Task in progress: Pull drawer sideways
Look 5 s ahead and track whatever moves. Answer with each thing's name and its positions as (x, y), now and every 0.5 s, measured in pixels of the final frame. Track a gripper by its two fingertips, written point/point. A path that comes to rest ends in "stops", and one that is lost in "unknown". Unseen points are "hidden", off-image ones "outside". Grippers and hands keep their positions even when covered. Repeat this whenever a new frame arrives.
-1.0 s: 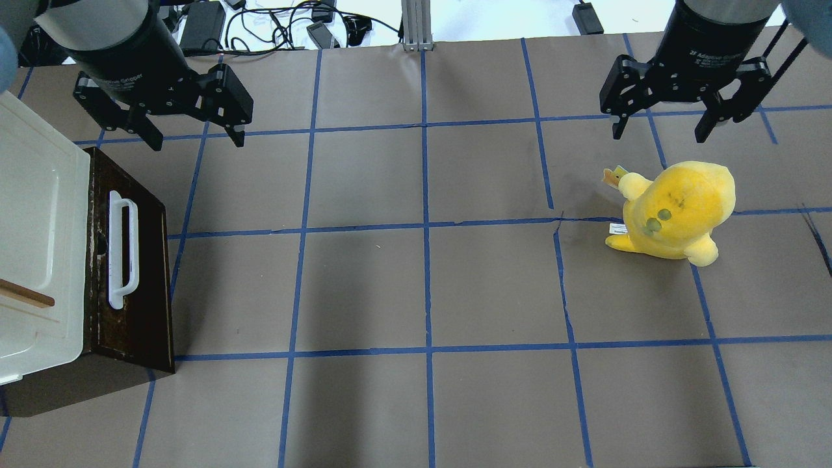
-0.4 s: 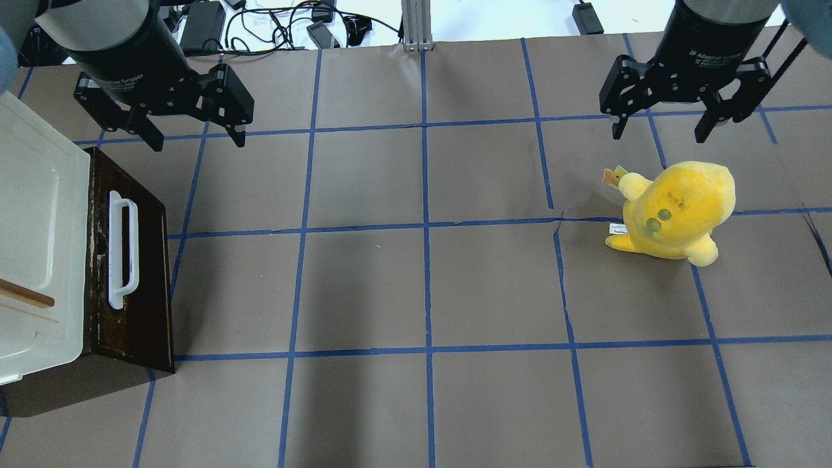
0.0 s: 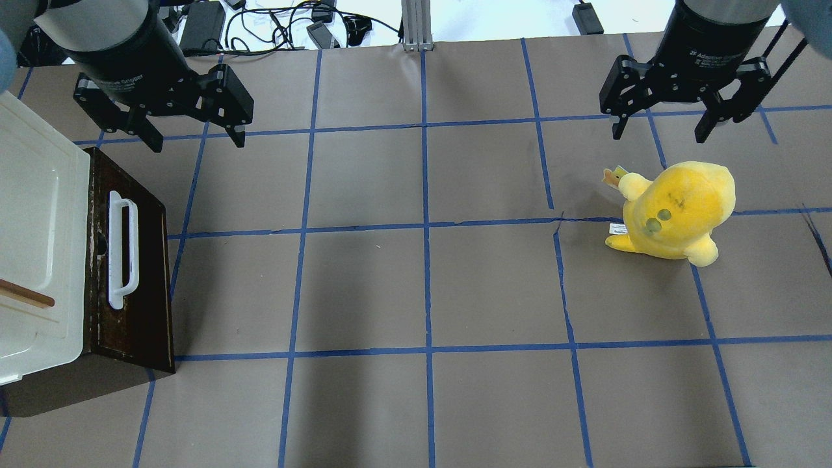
dark wooden drawer with white handle: (117, 254) (117, 254) (117, 254) (117, 254) (117, 254) (117, 254) (117, 254) (117, 254) (121, 253) (129, 252) (138, 251)
robot's left gripper: (164, 147)/(239, 141) (168, 160)/(244, 155) (199, 180)/(270, 187) (193, 229)/(253, 247) (158, 243)/(210, 265) (110, 247)/(155, 272) (112, 244)/(149, 268) (118, 253)/(133, 263) (123, 253)/(132, 259) (145, 248)/(154, 254) (168, 240)/(177, 246)

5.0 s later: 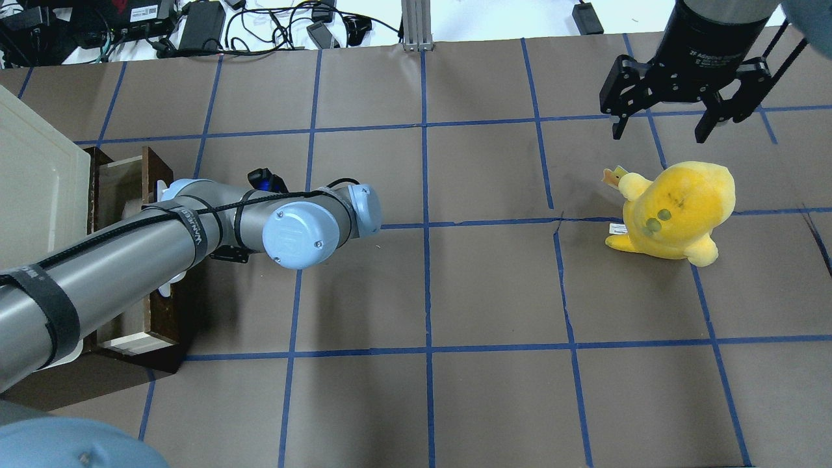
dark wooden drawer with white handle: (138, 251) (147, 249) (152, 248) stops
robot's left gripper: (169, 240)/(178, 246) (190, 232)/(198, 239) (199, 231)/(206, 238) (202, 230)/(211, 238) (201, 213)/(241, 239) (223, 210)/(286, 225) (214, 206)/(291, 204) (183, 187)/(260, 178) (156, 161)/(231, 147) stops

